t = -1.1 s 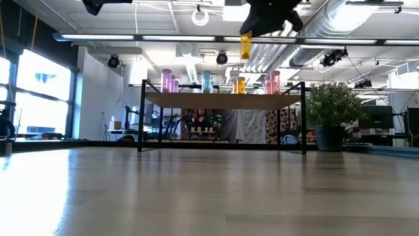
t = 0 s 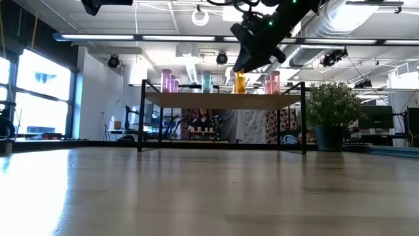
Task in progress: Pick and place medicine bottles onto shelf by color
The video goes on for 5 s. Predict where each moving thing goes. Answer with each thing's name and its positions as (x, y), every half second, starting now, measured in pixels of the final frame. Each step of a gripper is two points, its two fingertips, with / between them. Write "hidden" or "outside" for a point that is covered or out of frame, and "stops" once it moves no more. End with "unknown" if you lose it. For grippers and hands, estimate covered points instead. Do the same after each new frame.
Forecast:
robot's left gripper: (134, 2)/outside (134, 2)/outside (134, 2)/outside (134, 2)/outside outside (108, 32)/(101, 20) (103, 52)/(94, 41) (108, 64)/(105, 57) stops
robot's right gripper: (234, 71)/(240, 73) (236, 72)/(242, 74) (235, 72)/(243, 75) (236, 68)/(245, 71) (242, 36)/(250, 43) outside outside (307, 37)/(309, 48) (313, 56)/(314, 66) (318, 66)/(321, 74) (319, 69)/(321, 77)

